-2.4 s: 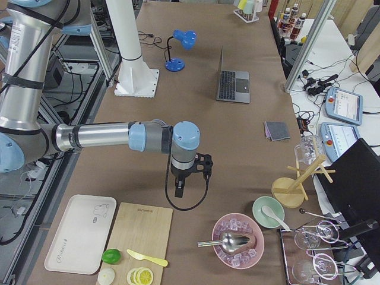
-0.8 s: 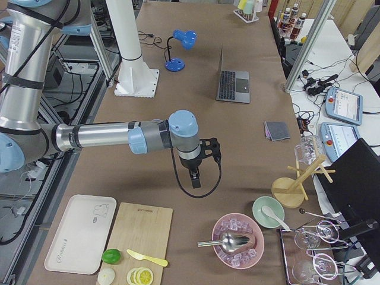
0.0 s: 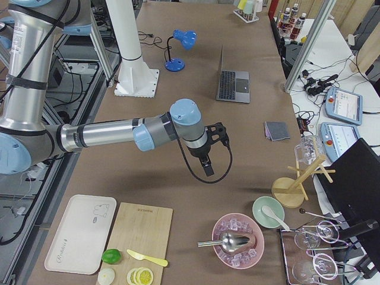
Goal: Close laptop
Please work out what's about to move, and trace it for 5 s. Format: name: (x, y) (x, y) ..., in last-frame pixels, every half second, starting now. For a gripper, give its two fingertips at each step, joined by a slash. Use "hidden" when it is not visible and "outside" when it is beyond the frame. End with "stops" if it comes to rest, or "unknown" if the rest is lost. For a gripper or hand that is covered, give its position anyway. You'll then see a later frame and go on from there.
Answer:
robot's left gripper: outside outside (227, 12)/(224, 14) (223, 24)/(221, 25) (219, 32)/(217, 34) (214, 40)/(213, 43) (212, 44)/(212, 45) (212, 47)/(212, 47) (213, 49)/(213, 49) (215, 50)/(215, 50) (217, 52)/(217, 52)
robot's right gripper: (204, 152)/(212, 169) (208, 132)/(214, 149) (211, 110)/(213, 125) (208, 90)/(206, 103) (202, 77)/(199, 88) (198, 75)/(195, 83) (198, 75)/(197, 78) (200, 75)/(200, 75) (206, 73)/(206, 73) (215, 73)/(215, 73) (217, 73)/(217, 73)

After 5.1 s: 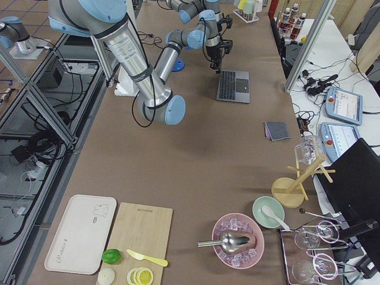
robot's left gripper: (219, 52)/(219, 52) (226, 52)/(226, 52) (233, 53)/(233, 53) (236, 56)/(236, 56) (240, 59)/(240, 59) (245, 62)/(245, 62) (248, 66)/(248, 66) (248, 69)/(248, 69) (246, 71)/(246, 71) (248, 69)/(248, 69) (242, 59)/(242, 59)
robot's right gripper: (218, 73)/(218, 73) (224, 76)/(224, 76) (228, 77)/(228, 77) (236, 79)/(236, 79) (244, 82)/(244, 82) (247, 85)/(247, 85) (248, 88)/(248, 88) (248, 92)/(248, 92) (247, 94)/(247, 94) (249, 88)/(249, 88) (246, 87)/(246, 87)

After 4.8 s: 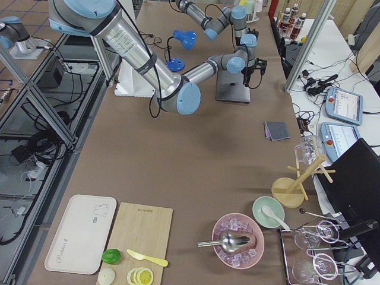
robot's left gripper: (245, 63)/(245, 63) (237, 43)/(236, 46) (233, 9)/(229, 15) outside outside stops
robot's right gripper: (247, 86)/(247, 86) (240, 91)/(239, 96) (224, 110)/(227, 123) (202, 156)/(207, 173) (177, 191)/(180, 212) (175, 194)/(177, 216) stops

